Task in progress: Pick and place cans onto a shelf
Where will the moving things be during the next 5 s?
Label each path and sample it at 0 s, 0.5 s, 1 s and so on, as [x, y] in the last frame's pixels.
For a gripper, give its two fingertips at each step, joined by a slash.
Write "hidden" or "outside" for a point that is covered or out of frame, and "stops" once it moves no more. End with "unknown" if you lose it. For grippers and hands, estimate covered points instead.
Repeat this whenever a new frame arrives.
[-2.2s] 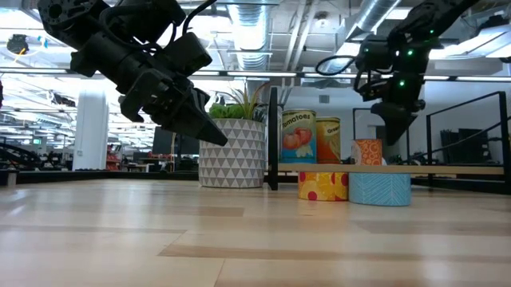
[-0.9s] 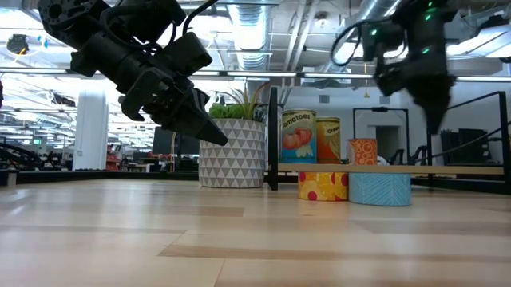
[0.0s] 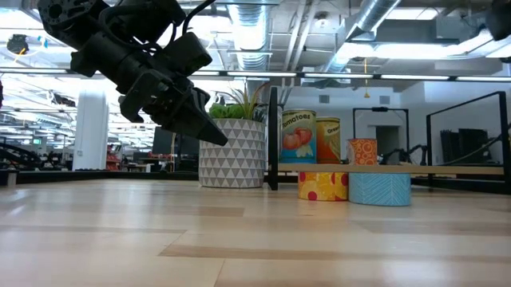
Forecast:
green can with orange fruit print: hidden hidden hidden hidden [415, 134] [389, 138] [379, 140] [375, 144] [372, 148] stops
robot's right gripper: outside outside outside outside [442, 115]/[442, 115] [386, 125]/[386, 125] [378, 127]/[378, 127] [375, 137]/[375, 137] [367, 137]/[367, 137] [374, 138]/[374, 138] [374, 137]/[375, 136]

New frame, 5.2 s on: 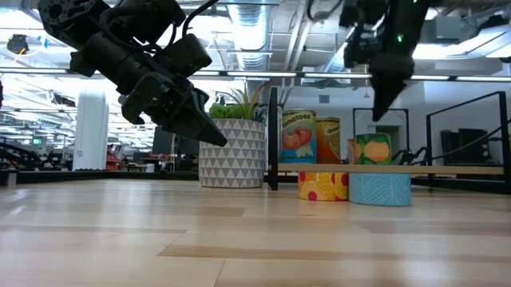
yellow can with red dots: [323, 186] [323, 185] [322, 184] [316, 185] [310, 185] [305, 186] [304, 186] [327, 171] [396, 124] [426, 130] [438, 138]
robot's right gripper: [376, 124]/[376, 124] [364, 102]/[361, 106] [328, 166]/[328, 166] [318, 161]/[317, 162] [319, 163]/[317, 163] [317, 160]/[310, 161] [316, 181]/[310, 180] [303, 157]/[303, 157] [416, 111]/[416, 111] [468, 115]/[468, 115] [417, 131]/[417, 131]

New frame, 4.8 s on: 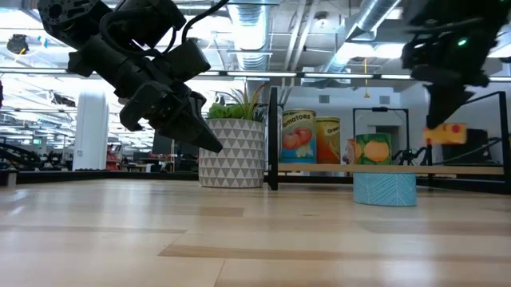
yellow can with red dots: [445, 134] [428, 143] [412, 153] [402, 159] stops
light blue can: [385, 189] [385, 189] [385, 189] [385, 189] [385, 189] [385, 189] [385, 189] [377, 189] [394, 177] [431, 155] [468, 133]
robot's right gripper: [432, 128]/[433, 128] [399, 137]/[400, 137] [390, 157]/[393, 156] [396, 144]/[400, 143] [410, 104]/[411, 111] [392, 100]/[386, 109] [392, 155]/[383, 162] [412, 190]/[400, 193] [393, 188]/[392, 188] [394, 109]/[394, 110] [462, 125]/[462, 125]

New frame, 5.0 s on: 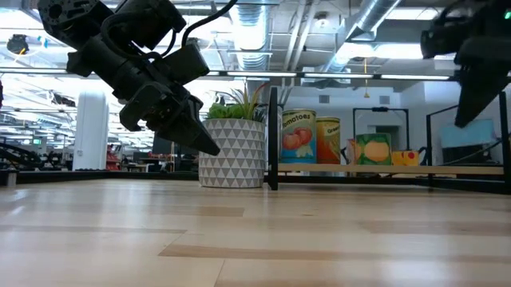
light blue can: [468, 133] [438, 144] [422, 151] [421, 153] stops
robot's right gripper: [462, 125]/[462, 125] [431, 138]/[431, 138] [415, 144]/[415, 143] [413, 153]/[414, 152] [414, 153]/[416, 152] [412, 152]/[413, 152] [411, 145]/[413, 144] [413, 147]/[415, 146] [412, 155]/[416, 153] [410, 127]/[417, 127] [484, 94]/[486, 105]

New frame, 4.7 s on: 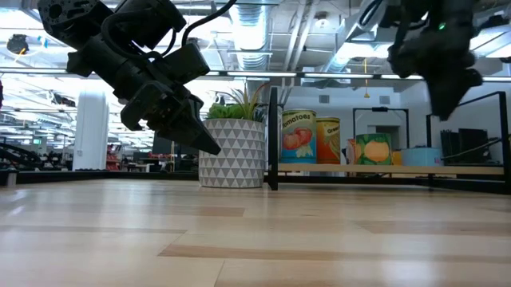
robot's left gripper: [218, 153]/[218, 153] [217, 154]/[217, 154] [204, 161]/[204, 161] [184, 41]/[184, 41] [183, 49]/[183, 49] [167, 56]/[167, 56] [148, 54]/[148, 54] [144, 58]/[144, 58] [130, 59]/[130, 59] [122, 64]/[122, 64] [122, 65]/[122, 65]
robot's right gripper: [433, 116]/[442, 121] outside outside/[499, 2] outside outside outside outside/[488, 2] [463, 43]/[436, 61] [482, 32]/[452, 50] [483, 30]/[452, 46] [454, 45]/[431, 59]

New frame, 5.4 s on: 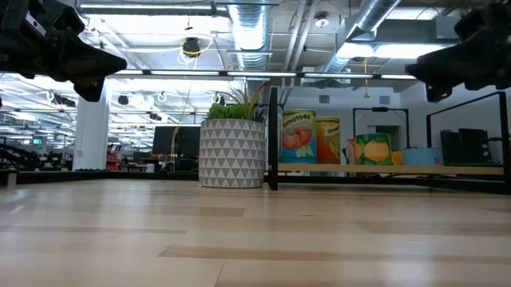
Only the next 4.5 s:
robot's left gripper: [122, 65]/[122, 65] [114, 57]/[114, 57] [113, 60]/[113, 60] [113, 60]/[113, 60] [122, 67]/[122, 67] [122, 59]/[122, 59] [123, 63]/[123, 63] stops

